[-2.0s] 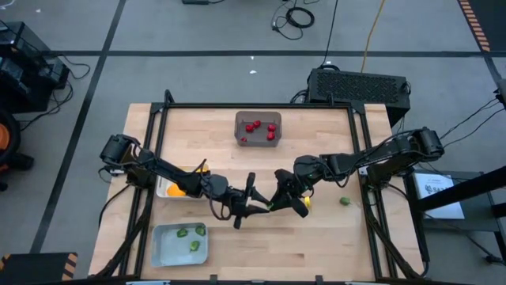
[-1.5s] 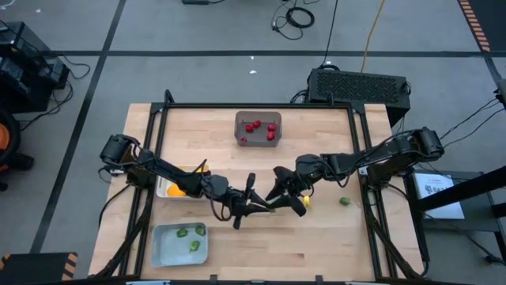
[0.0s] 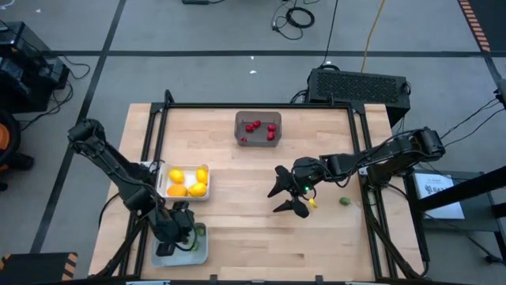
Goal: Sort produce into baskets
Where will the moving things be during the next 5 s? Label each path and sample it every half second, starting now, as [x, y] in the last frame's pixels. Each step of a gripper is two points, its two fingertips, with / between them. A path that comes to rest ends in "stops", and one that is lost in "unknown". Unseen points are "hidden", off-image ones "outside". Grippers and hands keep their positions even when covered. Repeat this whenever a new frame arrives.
small green vegetable: [345, 201] [345, 201] [345, 201] [345, 201] hidden hidden hidden [273, 205] [241, 212] [208, 225] [193, 234]
robot's left gripper: [189, 237]/[188, 241] [194, 228]/[192, 238] [234, 198]/[232, 208] [259, 199]/[256, 208] [262, 198]/[258, 207] [262, 198]/[259, 207] [249, 187]/[247, 197] [219, 166]/[220, 176] [215, 160]/[217, 169] stops
robot's right gripper: [273, 211]/[268, 198] [275, 211]/[270, 198] [295, 214]/[295, 203] [331, 205]/[338, 194] [344, 204]/[350, 192] [345, 205]/[350, 197] [338, 206]/[339, 203] [270, 207]/[268, 203] [246, 211]/[244, 206] [204, 227]/[202, 222] [190, 242]/[188, 235]

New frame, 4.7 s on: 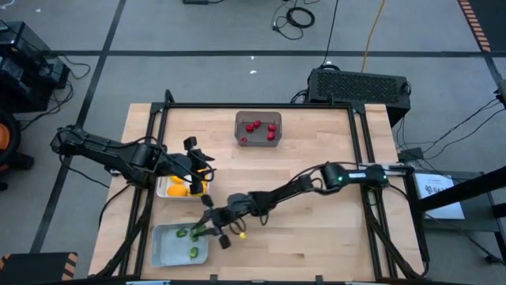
robot's left gripper: [215, 159]/[216, 168] [213, 160]/[214, 169] [213, 160]/[214, 170] [216, 160]/[217, 170] [228, 170]/[227, 180] [232, 165]/[231, 175] [217, 151]/[217, 160] [203, 140]/[205, 147] [199, 144]/[201, 151] [200, 147]/[201, 154] [197, 142]/[199, 149]
robot's right gripper: [194, 234]/[192, 229] [192, 244]/[188, 234] [205, 231]/[201, 219] [238, 203]/[235, 190] [263, 175]/[262, 164] [283, 167]/[283, 158] [291, 163]/[292, 158] [295, 159]/[295, 158] [299, 152]/[299, 152] [307, 154]/[307, 154] [313, 154]/[313, 154]

